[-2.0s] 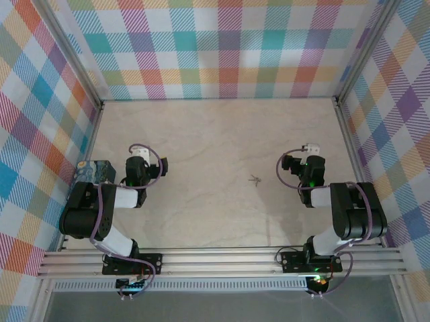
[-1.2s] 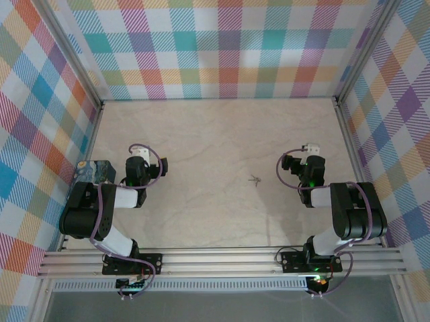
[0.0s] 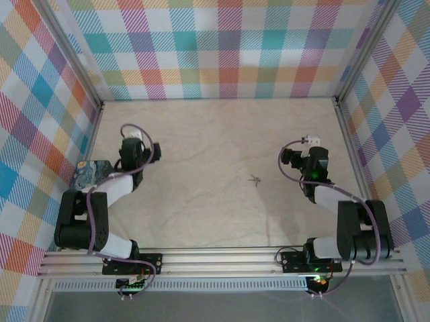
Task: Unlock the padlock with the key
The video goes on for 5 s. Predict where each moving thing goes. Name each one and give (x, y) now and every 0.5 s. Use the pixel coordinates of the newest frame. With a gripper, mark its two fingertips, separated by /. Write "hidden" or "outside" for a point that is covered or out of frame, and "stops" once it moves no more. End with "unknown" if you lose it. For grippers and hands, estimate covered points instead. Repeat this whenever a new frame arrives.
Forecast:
Starry Night tin box: (93, 176) (95, 185) (137, 173) (175, 166) (185, 166) (191, 160) (205, 150) (215, 151) (212, 155) stops
small metal padlock: hidden (112, 187) (156, 172) (194, 168) (205, 172) (208, 170) hidden (224, 167) (215, 173) stops
robot's left gripper: (131, 149)/(153, 146) (96, 171)/(112, 155) (140, 161)/(157, 149) (195, 153)/(214, 146) (156, 173)/(173, 161) (166, 180)/(179, 168) (185, 152)/(194, 146) (193, 151)/(204, 147) (191, 149)/(203, 145) (176, 150)/(191, 145) (173, 184)/(190, 180)
robot's right gripper: (287, 148)/(310, 149) (267, 150)/(289, 149) (266, 151)/(288, 151) (254, 162)/(272, 162) (214, 178)/(229, 175) (212, 171)/(227, 168) (214, 158)/(232, 154) (225, 142)/(240, 142) (221, 160)/(235, 160) (236, 154)/(250, 155) (257, 180)/(269, 181)

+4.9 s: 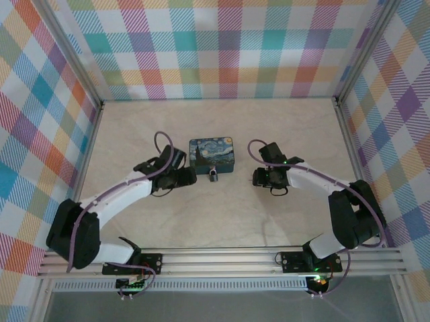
bunch of small keys: (255, 180) (255, 180) (255, 180) (253, 180) (248, 181) (243, 183) (241, 185) (243, 192) stops
robot's left gripper: (174, 180)/(191, 176) (173, 184)/(190, 180) (174, 186)/(191, 182) (190, 191)/(207, 187) (216, 187)/(230, 179) (227, 186)/(236, 177) (229, 185)/(237, 174) (204, 175)/(217, 164) (191, 176)/(206, 167) stops
robot's right gripper: (257, 181)/(269, 182) (254, 177)/(263, 178) (256, 177)/(259, 177) (255, 178)/(255, 178) (249, 180)/(249, 180) (245, 179)/(245, 179) (244, 181)/(244, 181) (248, 185)/(253, 188) (244, 188)/(253, 190) (243, 193)/(251, 194) (246, 193)/(250, 194)

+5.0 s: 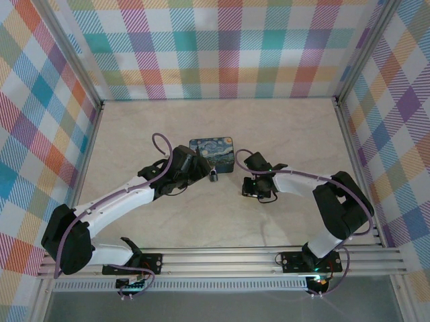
bunch of small keys: (243, 193) (241, 194) (238, 194) (234, 193) (230, 191) (227, 188) (229, 190) (234, 195) (237, 199) hidden hidden
robot's left gripper: (190, 176)/(205, 167) (190, 182)/(205, 174) (195, 186)/(210, 178) (211, 188)/(223, 178) (215, 189)/(225, 179) (215, 187)/(222, 177) (213, 187)/(221, 177) (197, 185)/(208, 173) (193, 184)/(204, 173) (192, 183)/(203, 172) (189, 183)/(200, 172)
robot's right gripper: (245, 193)/(250, 194) (242, 190)/(243, 190) (240, 192)/(240, 192) (237, 191)/(237, 191) (233, 189)/(233, 189) (229, 185)/(230, 185) (226, 184)/(226, 184) (236, 190)/(237, 190) (239, 193)/(247, 194) (238, 197)/(246, 198) (239, 198)/(245, 199)

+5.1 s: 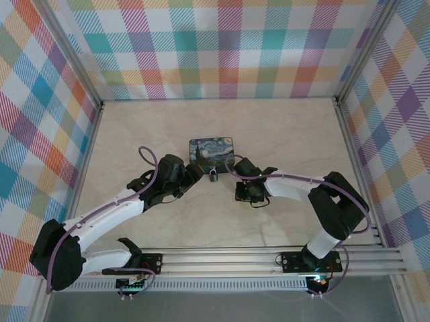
bunch of small keys: hidden hidden hidden hidden hidden (223, 203) (222, 203) (228, 203) (232, 203) stops
robot's left gripper: (188, 184)/(200, 172) (186, 185)/(199, 174) (185, 184)/(198, 173) (186, 187)/(198, 177) (194, 193)/(205, 182) (205, 193)/(215, 181) (205, 196)/(214, 184) (195, 193)/(205, 181) (188, 193)/(199, 182) stops
robot's right gripper: (239, 198)/(245, 199) (237, 197)/(245, 198) (237, 198)/(243, 198) (233, 197)/(235, 198) (231, 202)/(231, 202) (225, 200)/(225, 200) (222, 198)/(222, 198) (227, 198)/(227, 198) (235, 201)/(241, 201) stops

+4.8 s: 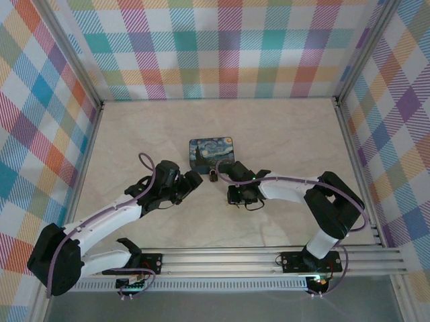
bunch of small keys: (234, 203) (232, 203) (228, 201) (223, 200) (219, 198) (219, 197) (216, 194) (213, 193) stops
robot's left gripper: (188, 191)/(200, 180) (189, 185)/(201, 175) (197, 195)/(209, 185) (206, 198)/(214, 186) (206, 200)/(212, 188) (209, 197)/(214, 185) (208, 197)/(213, 185) (206, 196)/(209, 185) (206, 194)/(208, 185) (208, 190)/(209, 186) (207, 188)/(207, 188)
robot's right gripper: (232, 199)/(238, 199) (233, 197)/(233, 197) (231, 197)/(231, 197) (228, 198)/(228, 198) (224, 196)/(224, 196) (223, 194)/(224, 195) (220, 192)/(220, 192) (218, 189)/(218, 189) stops

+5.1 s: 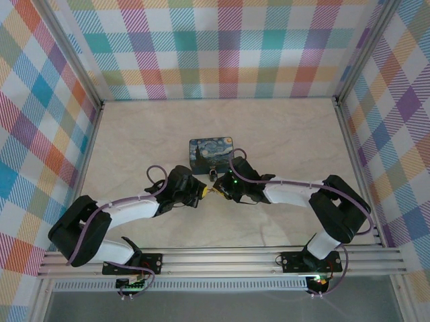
bunch of small keys: (211, 191) (211, 184) (219, 186) (218, 180) stops
robot's left gripper: (206, 188)/(206, 188) (206, 179)/(206, 179) (217, 176)/(217, 176) (215, 173)/(215, 173) (216, 175)/(216, 175) (217, 173)/(217, 173) (218, 173)/(218, 173) (218, 173)/(218, 173) (218, 173)/(218, 173) (217, 172)/(217, 172) (208, 170)/(216, 169)
robot's right gripper: (215, 187)/(218, 190) (218, 182)/(225, 185) (224, 190)/(230, 190) (220, 185)/(224, 186) (218, 183)/(222, 184) (217, 182)/(220, 183) (218, 181)/(222, 182) (221, 177)/(225, 178) (218, 179)/(220, 180) stops

